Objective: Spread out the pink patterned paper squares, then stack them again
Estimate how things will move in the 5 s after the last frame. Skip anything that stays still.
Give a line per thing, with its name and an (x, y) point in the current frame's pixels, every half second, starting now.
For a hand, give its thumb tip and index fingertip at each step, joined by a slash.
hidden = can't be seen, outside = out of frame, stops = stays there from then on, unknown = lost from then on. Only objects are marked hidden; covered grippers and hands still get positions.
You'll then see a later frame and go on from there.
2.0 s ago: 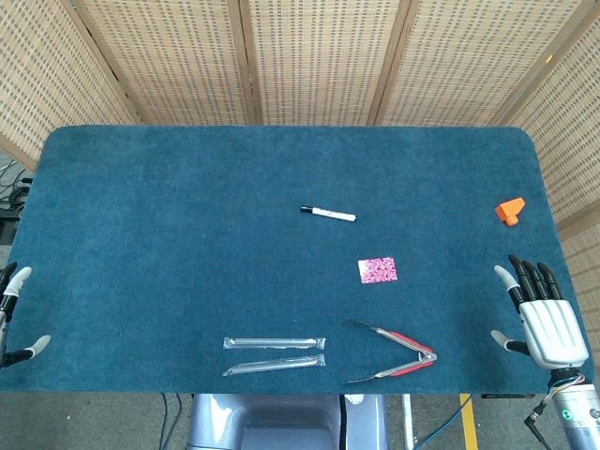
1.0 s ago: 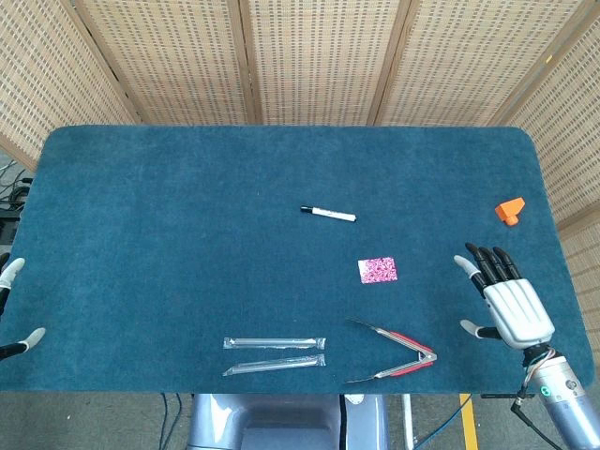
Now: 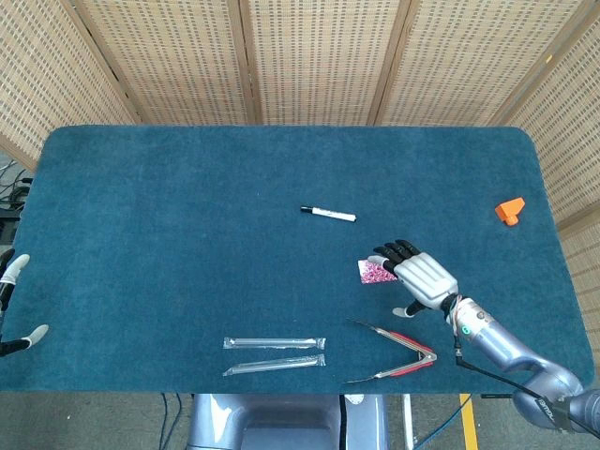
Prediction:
pink patterned paper square: (378, 270) (378, 270) (378, 270) (378, 270) (379, 270) (385, 269) (396, 268) (397, 268) (398, 268) (402, 269) (424, 270)
right robot hand: (394, 310)/(369, 259) (387, 313)/(364, 268) (382, 315)/(366, 271) (383, 315)/(366, 273) (388, 313)/(374, 271) (397, 313)/(382, 272) (416, 311)/(400, 271) (430, 308)/(416, 268) (412, 306)/(399, 266) (416, 309)/(401, 270) (433, 311)/(420, 271)

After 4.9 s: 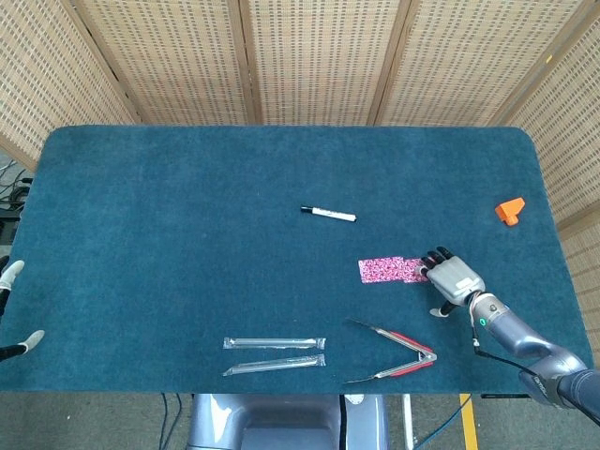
pink patterned paper square: (386, 269) (388, 268) (388, 268) (388, 267) (390, 264) (393, 257) (394, 256) (394, 255) (396, 249) (394, 245) (394, 245)
left robot hand: (42, 332)/(22, 262) (45, 331)/(25, 261) (41, 332)/(21, 262) (36, 333)/(14, 264) (33, 335)/(9, 266) stops
right robot hand: (431, 311)/(417, 271) (441, 310)/(429, 270) (412, 306)/(397, 264) (404, 308)/(387, 269) (406, 301)/(389, 262) (411, 286)/(396, 248) (410, 294)/(394, 255) (412, 299)/(394, 262) (413, 294)/(395, 257) (409, 290)/(392, 252) (405, 289)/(390, 252)

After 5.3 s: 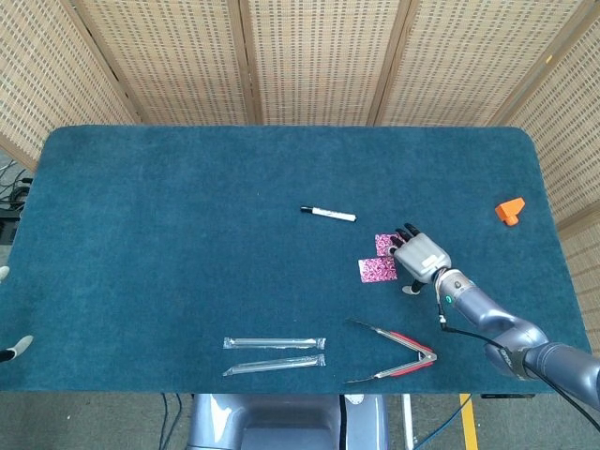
left robot hand: (31, 337)/(7, 268) (28, 339)/(5, 270) (25, 340)/(0, 272) (24, 341)/(0, 273) (22, 341)/(0, 273) stops
right robot hand: (403, 289)/(389, 251) (392, 286)/(382, 249) (387, 280)/(379, 246) (387, 280)/(378, 247) (387, 283)/(378, 249) (386, 285)/(377, 251) (387, 286)/(376, 252) (387, 286)/(376, 252) (387, 284)/(375, 252) (388, 283)/(375, 252) (393, 282)/(380, 251)

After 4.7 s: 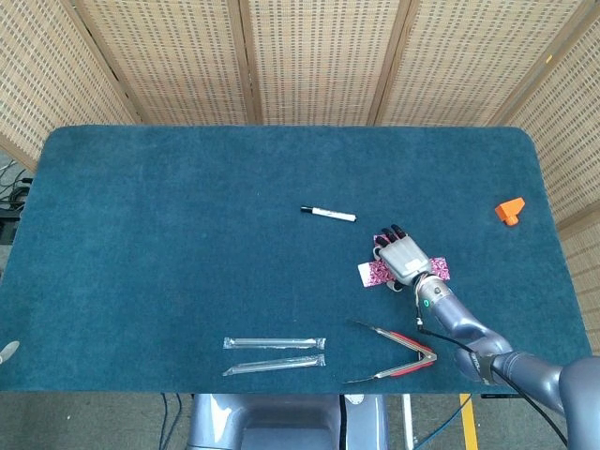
pink patterned paper square: (377, 273) (384, 270) (412, 265) (429, 266) stops
right robot hand: (388, 283)/(375, 252) (396, 281)/(383, 249) (421, 278)/(412, 247) (439, 279)/(431, 247) (442, 281)/(434, 251) (442, 282)/(431, 250) (439, 278)/(425, 241) (419, 268)/(406, 231) (405, 260)/(394, 224) stops

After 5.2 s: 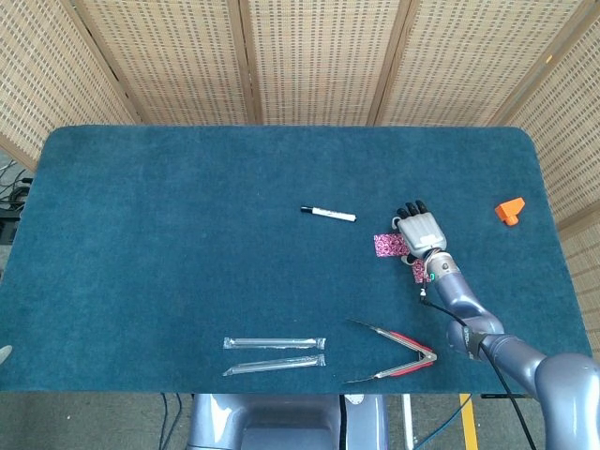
pink patterned paper square: (392, 245) (392, 245) (392, 245) (392, 245) (392, 245) (392, 245) (392, 245) (393, 245) (393, 244) (397, 244) (411, 255)
right robot hand: (402, 258)/(394, 224) (404, 259)/(396, 226) (403, 259)/(395, 226) (403, 258)/(394, 226) (402, 257)/(393, 225) (402, 256)/(394, 227) (402, 256)/(394, 227) (402, 257)/(395, 227) (402, 256)/(395, 226) (406, 256)/(400, 225) (423, 268)/(415, 236)

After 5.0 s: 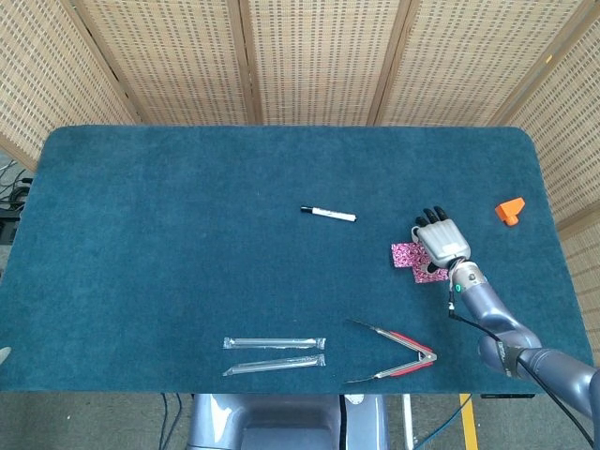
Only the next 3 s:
pink patterned paper square: (411, 254) (423, 266) (428, 268) stops
left robot hand: (10, 348)/(0, 280) (11, 350)/(0, 282) (11, 351)/(0, 283) (10, 351)/(0, 284) (12, 349)/(0, 281) (22, 343)/(1, 276) (34, 344)/(10, 277)
right robot hand: (422, 267)/(414, 235) (435, 279)/(426, 248) (440, 279)/(431, 249) (442, 279)/(432, 246) (444, 273)/(435, 236) (459, 265)/(458, 229) (493, 291)/(497, 255)

